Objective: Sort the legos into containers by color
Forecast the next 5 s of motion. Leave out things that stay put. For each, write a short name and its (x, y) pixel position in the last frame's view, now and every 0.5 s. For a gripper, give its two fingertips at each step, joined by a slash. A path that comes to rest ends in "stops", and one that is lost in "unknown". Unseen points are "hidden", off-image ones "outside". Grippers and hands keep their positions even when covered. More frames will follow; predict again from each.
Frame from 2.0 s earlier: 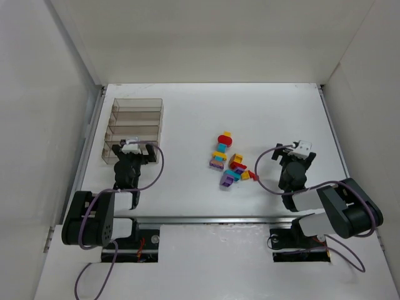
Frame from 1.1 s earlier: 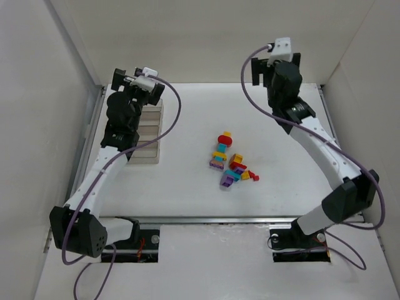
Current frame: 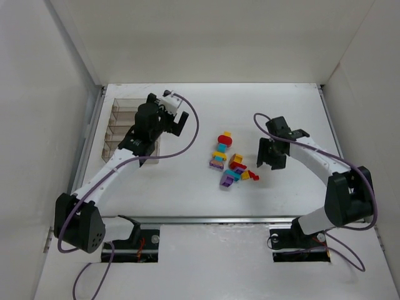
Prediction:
small red brick: (256, 178) (256, 178) (256, 178) (256, 177) hidden hidden hidden (148, 156) stops
robot's left gripper: (160, 106)/(182, 119) (158, 107)/(181, 119) (156, 107)/(180, 119) (155, 106)/(179, 118) (122, 111)/(148, 116) (82, 127)/(111, 117) (84, 130)/(112, 121) (87, 129)/(115, 121) (110, 114)/(138, 115) (121, 108)/(148, 111) (118, 107)/(145, 110)
robot's right gripper: (258, 166)/(272, 168) (248, 180)/(260, 181) (249, 178)/(259, 179) (252, 176)/(256, 176) (224, 118)/(228, 117) (152, 133)/(155, 132) (140, 141)/(143, 139) (136, 145)/(146, 139) (221, 98)/(236, 95) (254, 167)/(262, 165) (252, 174)/(261, 171)

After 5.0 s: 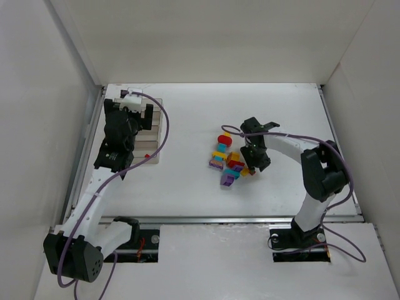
red sloped brick: (252, 171) (252, 171) (252, 171) (252, 171) (253, 172) (241, 113) (211, 122) (205, 121) (204, 122) (203, 121) (200, 120)
robot's left gripper: (118, 107)/(145, 110) (115, 106)/(142, 110) (114, 106)/(141, 110) (114, 106)/(141, 110) (113, 106)/(141, 110) (152, 84)/(174, 102) (199, 100)/(203, 117) (201, 106)/(204, 123) (203, 115)/(204, 122) (203, 121)/(203, 124) (196, 115)/(198, 117)
robot's right gripper: (252, 174)/(261, 171) (249, 172)/(255, 170) (248, 172)/(255, 170) (248, 174)/(256, 171) (252, 175)/(255, 174) (241, 118)/(244, 115) (211, 125)/(213, 121) (204, 125)/(206, 121) (202, 127)/(203, 123) (202, 127)/(203, 123) (203, 129)/(210, 118)

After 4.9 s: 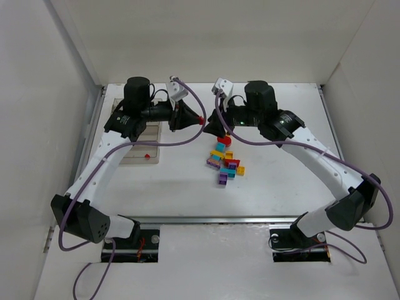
red sloped brick: (200, 120) hidden hidden hidden (129, 157) (129, 157) (129, 157) (129, 157) (129, 157) (129, 157) hidden
yellow square brick: (241, 171) (241, 171) (241, 171) (241, 171) (241, 171) (241, 171) (240, 168) (241, 160) (224, 130) (203, 104) (198, 110)
purple brick: (223, 179) (223, 179) (223, 179) (223, 179) (223, 179) (221, 179) (212, 174) stops
robot's left gripper: (200, 117)/(201, 120) (154, 133)/(157, 135) (132, 145)/(135, 146) (131, 147)/(139, 153) (136, 122)/(148, 130) (143, 122)/(155, 130) (144, 123)/(156, 132) (144, 123)/(156, 132) (155, 115)/(169, 131) (185, 88)/(195, 114) (195, 95)/(202, 114)
robot's right gripper: (202, 129)/(207, 120) (205, 132)/(218, 115) (205, 136)/(218, 122) (205, 137)/(218, 124) (239, 141)/(257, 138) (236, 166)/(249, 166) (235, 169)/(248, 169) (238, 169)/(245, 169) (222, 118)/(229, 115) (199, 106)/(202, 103) (196, 112)/(199, 109)

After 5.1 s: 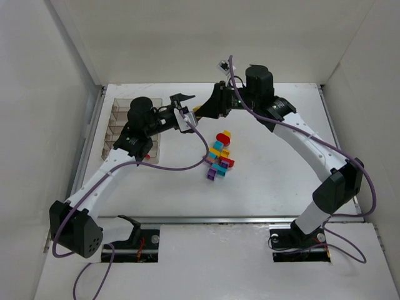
yellow square brick: (198, 112) (198, 112) (198, 113) (198, 113) (198, 113) (194, 113) hidden hidden hidden hidden (144, 137)
robot's left gripper: (196, 97)/(202, 115) (198, 101)/(203, 118) (201, 106)/(204, 117) (199, 106)/(203, 118) (200, 108)/(202, 117) (194, 109)/(197, 118) (157, 120)/(164, 124) (135, 127)/(142, 128) (133, 129)/(140, 130) (130, 131)/(143, 132) (134, 134)/(139, 134)
robot's right gripper: (196, 112)/(199, 110) (196, 113)/(199, 110) (196, 114)/(200, 112) (196, 114)/(200, 112) (195, 114)/(200, 111) (196, 115)/(207, 111) (219, 110)/(236, 110) (220, 114)/(237, 114) (221, 111)/(239, 111) stops

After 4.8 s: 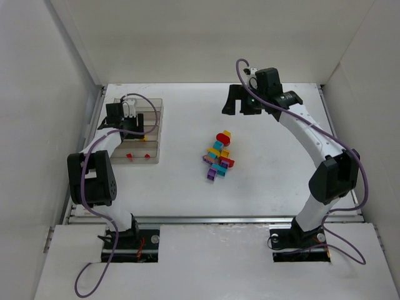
purple brick: (212, 174) (212, 174) (212, 174) (212, 174) (212, 174) (212, 174) (212, 174) (213, 174) (220, 176) stops
robot's left gripper: (130, 134)/(143, 134) (133, 133)/(140, 134) (133, 127)/(146, 129) (161, 114)/(179, 129) (195, 131)/(203, 153) (222, 148)/(229, 169) (223, 158)/(231, 172) (223, 160)/(227, 166) (223, 159)/(228, 166) (217, 161)/(227, 178) (218, 166)/(223, 175)
robot's right gripper: (223, 111)/(241, 111) (224, 114)/(242, 113) (224, 116)/(242, 116) (219, 127)/(236, 129) (228, 136)/(246, 137) (248, 126)/(267, 132) (259, 125)/(279, 134) (258, 127)/(278, 135) (258, 128)/(277, 135) (257, 131)/(277, 139) (257, 131)/(276, 138)

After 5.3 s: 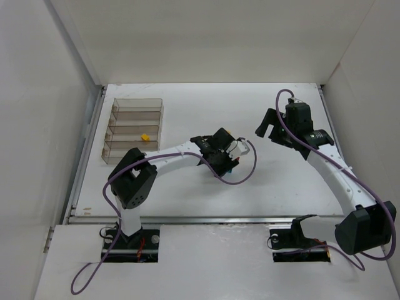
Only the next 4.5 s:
purple brick: (218, 172) hidden hidden hidden hidden hidden hidden hidden hidden (189, 145)
short yellow-red-purple-teal lego stack: (229, 159) (228, 159) (226, 142) (224, 125) (223, 121) (223, 121) (224, 121) (227, 122) (236, 126) (245, 138)
robot's left gripper: (218, 166)/(223, 175) (216, 163)/(221, 173) (210, 142)/(213, 153) (209, 129)/(210, 140) (211, 128)/(212, 139) (212, 128)/(212, 139) (211, 128)/(212, 139) (208, 139)/(209, 149) (201, 150)/(205, 161) (190, 139)/(193, 147)
robot's right gripper: (257, 131)/(276, 138) (251, 133)/(270, 138) (243, 119)/(261, 123) (235, 115)/(249, 124) (230, 108)/(243, 118) (224, 104)/(235, 112) (222, 112)/(227, 115) (229, 114)/(234, 117) (235, 116)/(242, 119) (244, 129)/(250, 132)

